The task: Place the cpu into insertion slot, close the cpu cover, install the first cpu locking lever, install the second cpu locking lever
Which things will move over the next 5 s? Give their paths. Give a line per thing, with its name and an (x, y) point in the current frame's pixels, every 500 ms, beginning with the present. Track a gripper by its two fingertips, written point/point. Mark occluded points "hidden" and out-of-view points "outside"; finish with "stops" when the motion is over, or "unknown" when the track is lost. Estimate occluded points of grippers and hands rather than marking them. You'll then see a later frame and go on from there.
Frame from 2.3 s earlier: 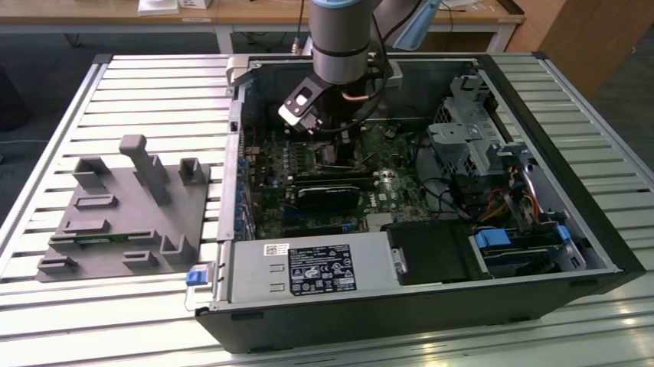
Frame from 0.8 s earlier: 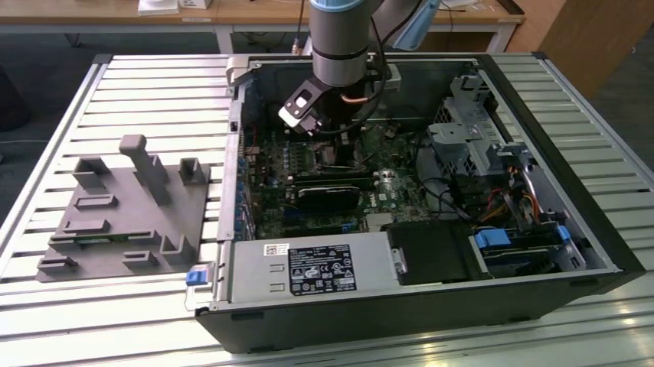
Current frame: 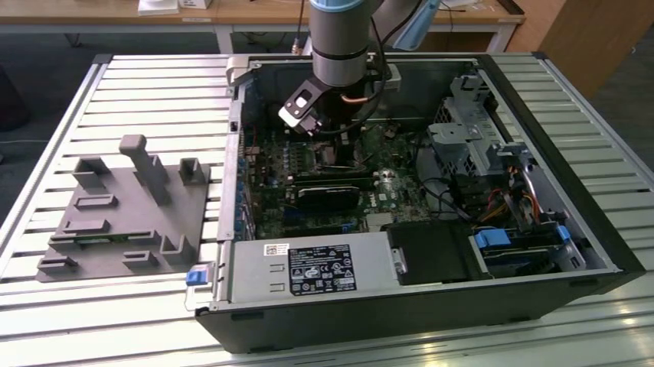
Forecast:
gripper: (340, 172)/(336, 154) (340, 172)/(336, 154) (340, 172)/(336, 154) (340, 173)/(336, 152) (340, 172)/(336, 151) (340, 168)/(336, 147) (339, 165)/(337, 149) (338, 160)/(337, 154) stops

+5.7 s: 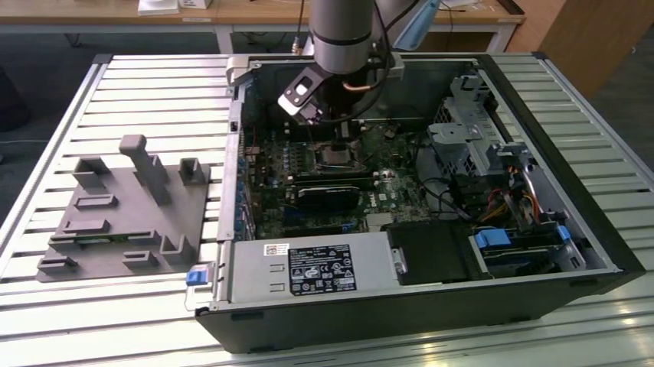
gripper: (338, 155)/(338, 155) (338, 153)/(338, 153) (338, 150)/(338, 150) (339, 144)/(339, 144) (340, 136)/(340, 136) (341, 130)/(341, 130) (341, 132)/(341, 132) (343, 135)/(343, 135) (351, 135)/(351, 134) (356, 135)/(356, 134) (361, 135)/(361, 134)

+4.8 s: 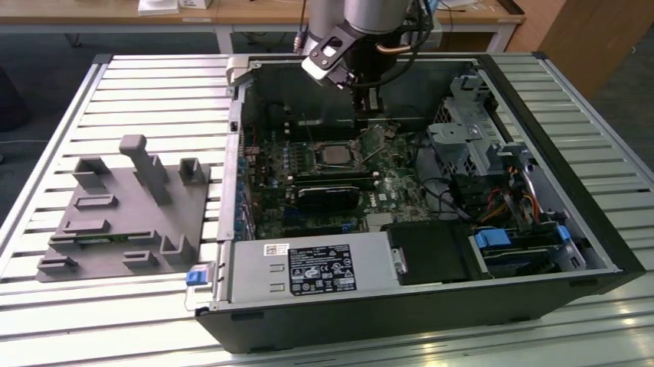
gripper: (359, 135)/(359, 134) (362, 135)/(362, 135) (367, 136)/(366, 136) (369, 137)/(369, 137) (371, 137)/(371, 137) (374, 138)/(374, 137) (376, 138)/(376, 138) (378, 138)/(378, 138) stops

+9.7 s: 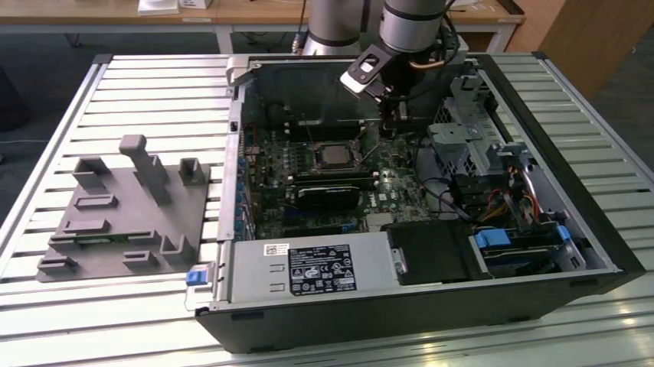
metal CPU socket cover: (368, 142) (365, 141) (361, 140) (357, 140) (348, 145) (340, 151) stops
gripper: (383, 142)/(383, 142) (377, 142)/(377, 142) (369, 143)/(369, 142) (364, 143)/(364, 143) (360, 143)/(360, 143) (357, 144)/(357, 144) (355, 147)/(355, 147) (349, 149)/(349, 149) (342, 150)/(342, 150) (340, 153)/(340, 153) (334, 154)/(334, 154)

